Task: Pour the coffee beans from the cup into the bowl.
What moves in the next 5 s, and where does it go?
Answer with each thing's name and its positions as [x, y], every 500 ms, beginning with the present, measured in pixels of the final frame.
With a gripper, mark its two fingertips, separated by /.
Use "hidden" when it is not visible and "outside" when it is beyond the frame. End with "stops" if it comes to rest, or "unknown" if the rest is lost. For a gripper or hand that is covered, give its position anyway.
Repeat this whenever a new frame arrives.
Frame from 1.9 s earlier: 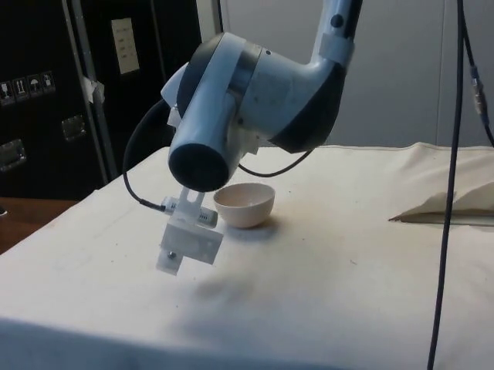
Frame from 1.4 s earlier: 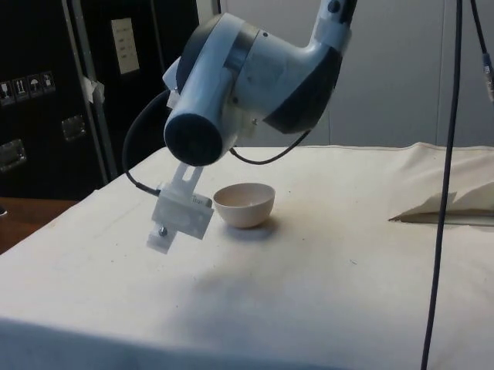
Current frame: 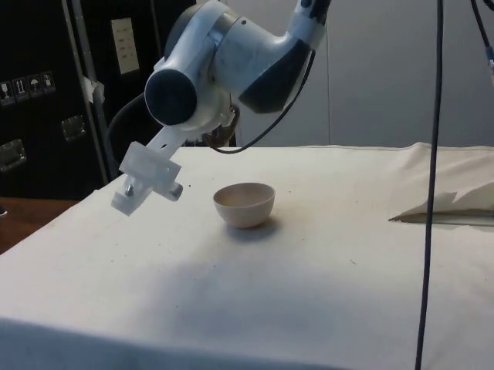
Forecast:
small brown cup: [219, 126] [218, 122] [218, 118] [217, 113] [219, 116] [221, 120] [223, 123] [226, 126] [228, 129] [230, 134] [232, 138]
black two-finger gripper: [219, 122]/[228, 119] [218, 118]/[227, 114] [217, 114]/[225, 110] [215, 109]/[224, 106] [218, 113]/[226, 109] [220, 116]/[229, 112] [222, 119]/[231, 116] [225, 123]/[233, 119] [228, 127]/[236, 123] [230, 131]/[238, 127] [233, 135]/[240, 131]

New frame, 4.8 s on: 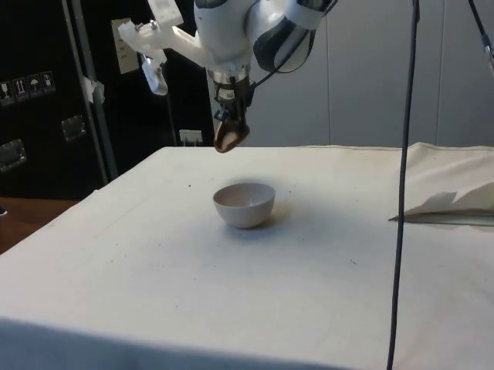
small brown cup: [232, 136] [232, 140] [229, 150] [228, 158] [229, 162] [229, 163] [229, 167] [230, 170] [229, 171] [229, 174] [229, 177]
black two-finger gripper: [232, 133]/[240, 129] [234, 137]/[241, 133] [232, 146]/[239, 143] [232, 154]/[239, 151] [235, 159]/[242, 156] [236, 161]/[242, 158] [236, 165]/[242, 162] [236, 168]/[242, 165] [236, 169]/[242, 166] [235, 172]/[242, 169] [233, 173]/[244, 168]

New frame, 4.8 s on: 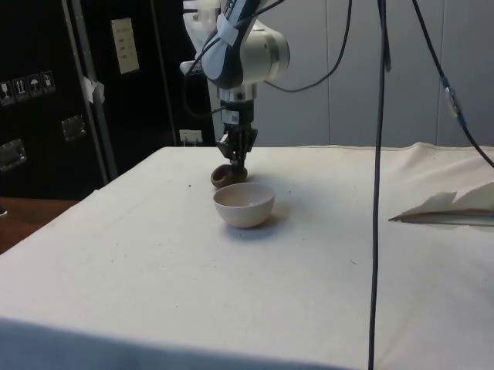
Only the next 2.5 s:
black two-finger gripper: [235, 173]/[242, 170] [229, 172]/[246, 164] [225, 166]/[249, 156] [223, 155]/[247, 146] [220, 143]/[244, 135] [215, 131]/[239, 123]

